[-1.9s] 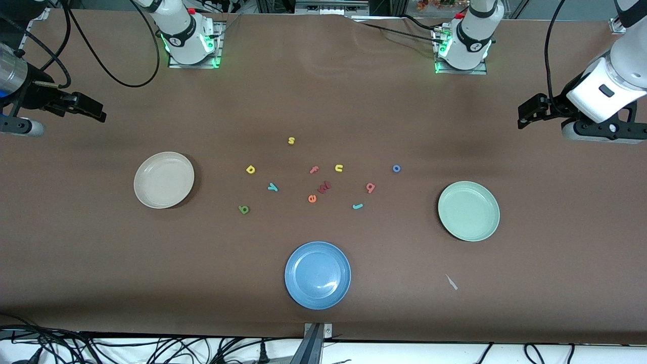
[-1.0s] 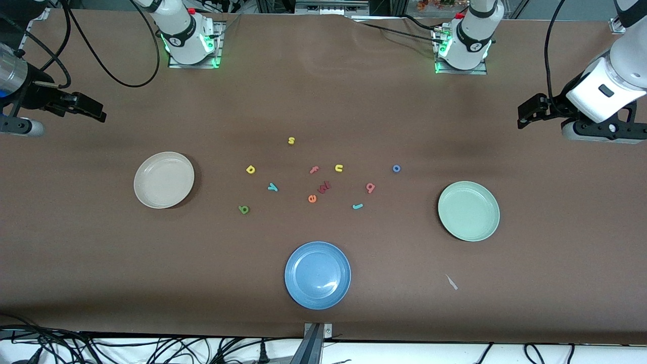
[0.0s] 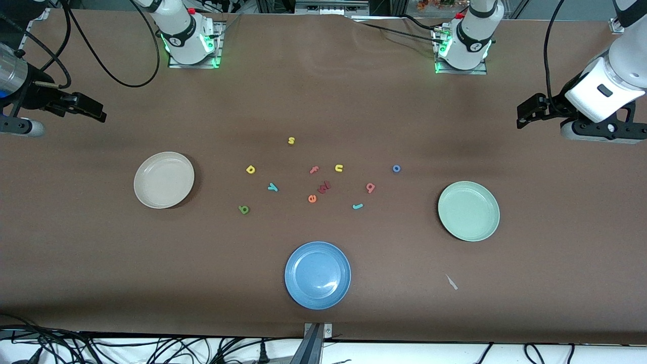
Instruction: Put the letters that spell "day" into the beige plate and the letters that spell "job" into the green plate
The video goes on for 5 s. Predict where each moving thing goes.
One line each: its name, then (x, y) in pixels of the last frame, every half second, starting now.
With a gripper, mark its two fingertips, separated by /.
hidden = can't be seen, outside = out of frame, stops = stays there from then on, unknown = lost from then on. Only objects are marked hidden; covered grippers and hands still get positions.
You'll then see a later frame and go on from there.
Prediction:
robot's left gripper: (519, 125)/(559, 128) (519, 124)/(559, 128) (519, 124)/(559, 128) (521, 125)/(561, 128) (522, 124)/(563, 127) (522, 125)/(562, 128) (521, 125)/(562, 128) (521, 125)/(562, 128) (521, 125)/(562, 128) (515, 126)/(555, 130) (478, 128)/(515, 136)

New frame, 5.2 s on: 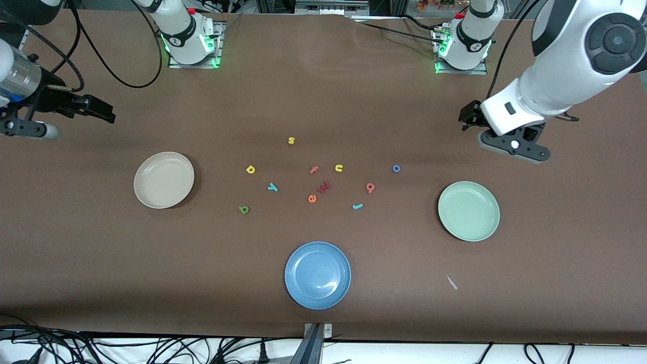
robot's left gripper: (465, 127)/(501, 139) (429, 134)/(461, 151) (394, 157)/(422, 176) (377, 178)/(401, 195) (359, 183)/(379, 196) (362, 180)/(378, 190) (363, 181)/(379, 191) (366, 183)/(376, 190) (370, 186)/(376, 190) (406, 191)/(413, 194) (458, 202)/(465, 206)
robot's right gripper: (76, 115)/(113, 120) (113, 121)/(150, 124) (139, 126)/(174, 127) (172, 142)/(203, 146) (185, 154)/(214, 158) (213, 155)/(238, 165) (239, 157)/(259, 170) (240, 158)/(259, 171) (242, 161)/(259, 172) (245, 165)/(260, 175) (246, 165)/(257, 174)

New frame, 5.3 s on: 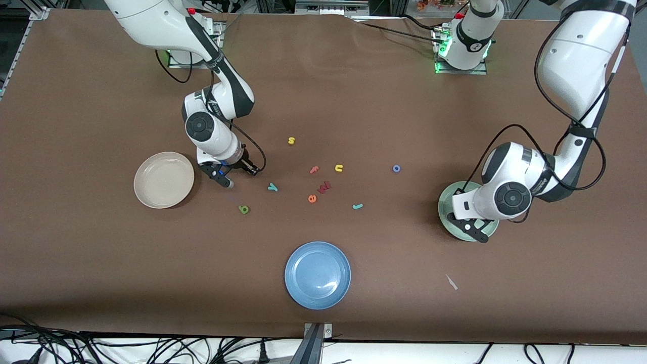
yellow letter d: (251, 170) hidden hidden hidden (183, 181) hidden hidden (183, 181) stops
robot's left gripper: (464, 204)/(470, 208) (463, 206)/(474, 212) (455, 200)/(478, 215) (432, 188)/(459, 199) (397, 176)/(425, 178) (381, 169)/(406, 169) (382, 165)/(402, 165) (385, 167)/(402, 167) (389, 167)/(396, 167) (395, 168)/(402, 167) (416, 175)/(424, 175)
robot's right gripper: (247, 167)/(254, 172) (245, 168)/(251, 173) (202, 174)/(210, 176) (167, 175)/(175, 176) (159, 172)/(181, 173) (172, 180)/(200, 178) (201, 195)/(228, 188) (223, 204)/(248, 194) (227, 209)/(251, 198) (234, 210)/(253, 201) (238, 210)/(251, 203)

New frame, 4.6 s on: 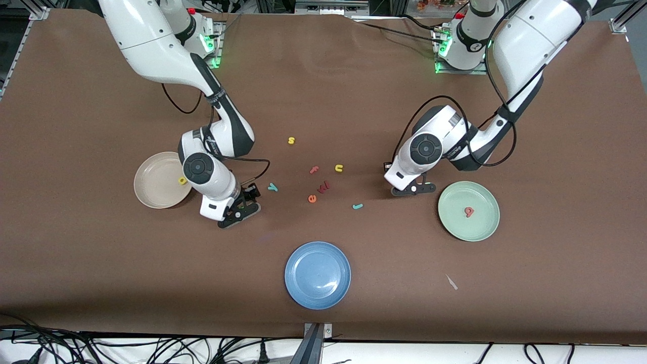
robot's left gripper: (398, 168)/(405, 168) (421, 178)/(429, 178) (449, 192)/(456, 193) (448, 199)/(456, 199) (443, 199)/(459, 200) (432, 197)/(460, 201) (393, 182)/(419, 191) (363, 183)/(383, 202) (351, 193)/(365, 212) (355, 197)/(365, 212) (359, 206)/(361, 208)
robot's right gripper: (235, 210)/(253, 201) (238, 210)/(251, 203) (240, 210)/(247, 207) (216, 209)/(223, 207) (176, 191)/(184, 189) (170, 179)/(184, 177) (179, 181)/(206, 175) (210, 184)/(235, 173) (227, 191)/(249, 174) (253, 197)/(271, 178) (258, 200)/(276, 181)

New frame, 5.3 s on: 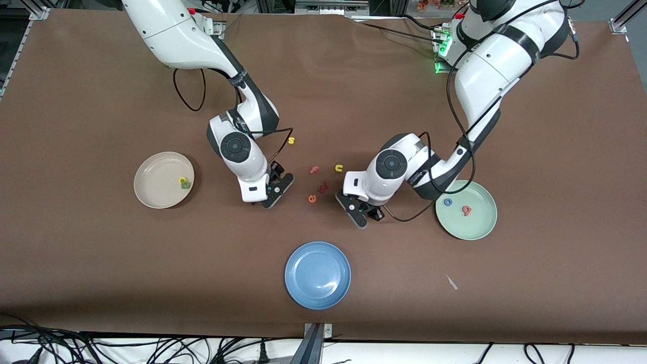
robot's left gripper: (362, 208)/(364, 210) (406, 209)/(407, 210) (454, 206)/(456, 208) (473, 193)/(474, 194) (463, 188)/(465, 190) (458, 188)/(471, 197) (461, 176)/(485, 193) (465, 145)/(498, 160) (499, 134)/(538, 144) (515, 130)/(556, 136) (513, 122)/(554, 125)
robot's right gripper: (261, 199)/(277, 181) (265, 196)/(276, 183) (269, 192)/(274, 187) (269, 192)/(274, 187) (228, 197)/(234, 193) (178, 188)/(185, 186) (167, 187)/(184, 183) (153, 186)/(181, 180) (144, 169)/(174, 166) (109, 142)/(142, 140) (66, 113)/(104, 109)

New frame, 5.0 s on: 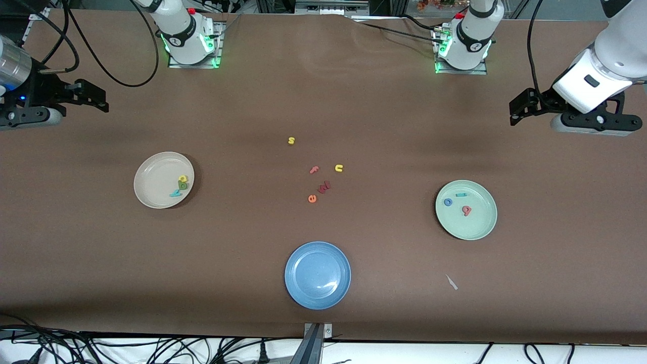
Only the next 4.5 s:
robot's left gripper: (513, 122)/(553, 125) (517, 125)/(557, 128) (518, 128)/(558, 129) (519, 128)/(559, 129) (520, 128)/(560, 130) (518, 131)/(558, 132) (518, 132)/(557, 133) (514, 133)/(553, 135) (508, 140)/(546, 141) (506, 145)/(544, 147)
robot's right gripper: (67, 113)/(106, 109) (56, 114)/(95, 110) (58, 126)/(96, 123) (60, 131)/(97, 128) (60, 130)/(98, 127) (59, 126)/(97, 124) (57, 123)/(95, 121) stops

